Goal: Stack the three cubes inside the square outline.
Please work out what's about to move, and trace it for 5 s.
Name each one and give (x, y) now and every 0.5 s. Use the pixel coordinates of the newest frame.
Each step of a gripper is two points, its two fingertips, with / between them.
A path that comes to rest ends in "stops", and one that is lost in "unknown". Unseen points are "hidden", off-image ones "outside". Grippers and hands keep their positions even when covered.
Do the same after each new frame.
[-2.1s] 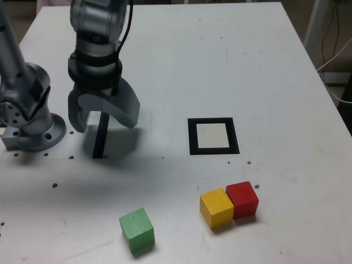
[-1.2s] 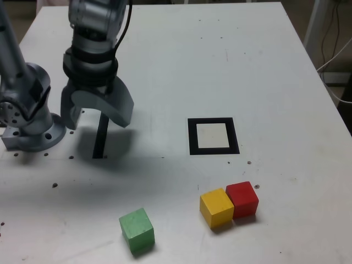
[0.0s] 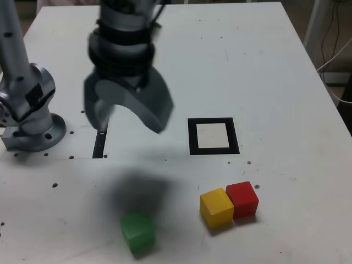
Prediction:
gripper: (161, 141)/(107, 121) (196, 165)/(139, 139) (224, 188)/(167, 156) (261, 214)/(204, 177) (273, 209)/(220, 171) (264, 206)/(222, 161) (262, 218)/(222, 171) (272, 227)/(233, 181) (262, 216)/(238, 190) (254, 204)/(241, 190) (255, 199)/(242, 185)

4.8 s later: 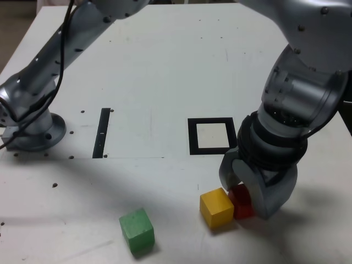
red cube: (244, 201) (248, 194) (248, 194) (248, 194) (248, 194) (247, 195) (246, 195) (244, 193) (242, 185) (234, 149) (213, 118)
gripper: (255, 203)/(242, 190) (263, 168)/(247, 157) (297, 169)/(246, 137) (293, 187)/(241, 149) (284, 216)/(236, 173) (276, 220)/(237, 183) (252, 199)/(238, 186) (252, 198)/(239, 186) (252, 196)/(239, 184) (245, 155)/(230, 146) (219, 121)/(205, 116)

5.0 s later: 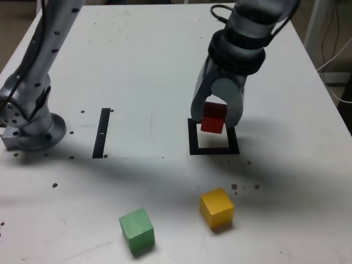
red cube: (213, 118) (214, 120) (213, 126) (215, 129) (219, 131) (219, 131) (219, 131) (219, 131) hidden hidden hidden
gripper: (219, 121)/(205, 116) (218, 123)/(204, 119) (216, 128)/(202, 126) (222, 133)/(204, 130) (251, 137)/(205, 129) (243, 123)/(197, 117) (249, 113)/(198, 103) (253, 150)/(196, 131) (238, 198)/(184, 165) (242, 208)/(198, 165) (240, 223)/(200, 175)

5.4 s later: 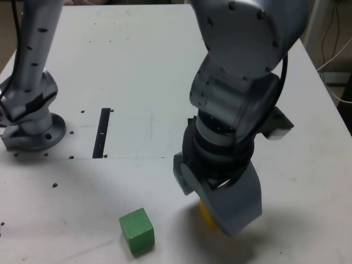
yellow cube: (217, 208) (217, 208) (215, 208) (214, 201) (210, 169) (209, 123) (215, 105) (220, 103) (222, 110) (220, 113) (219, 113)
gripper: (236, 237)/(199, 188) (226, 240)/(201, 206) (213, 218)/(202, 205) (213, 218)/(202, 205) (216, 180)/(202, 169) (214, 131)/(199, 124) (218, 114)/(203, 110) (223, 114)/(209, 110) (223, 122)/(210, 118) (252, 131)/(205, 117) (248, 126)/(201, 113)

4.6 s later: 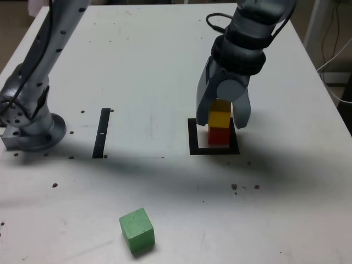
gripper: (251, 131)/(204, 118) (248, 122)/(200, 109) (241, 125)/(189, 109) (213, 171)/(160, 144) (186, 201)/(138, 166) (169, 241)/(131, 193) (166, 249)/(133, 200) outside/(121, 224) (141, 247)/(130, 229) (140, 240)/(132, 227) (141, 233)/(132, 219)

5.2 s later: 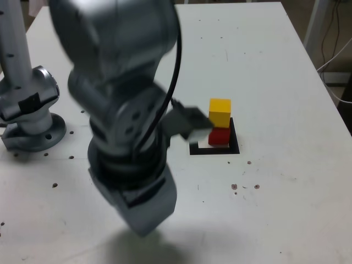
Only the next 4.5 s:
green cube: hidden (162, 150) (189, 119) (209, 96) (219, 94) (222, 96) stops
gripper: (144, 217)/(134, 205) (166, 165)/(152, 157) (203, 124)/(187, 119) (216, 105)/(201, 102) (226, 106)/(211, 103) (227, 106)/(213, 103) (262, 110)/(210, 99) (261, 100)/(209, 90) (247, 77)/(193, 70) (194, 74)/(141, 64)

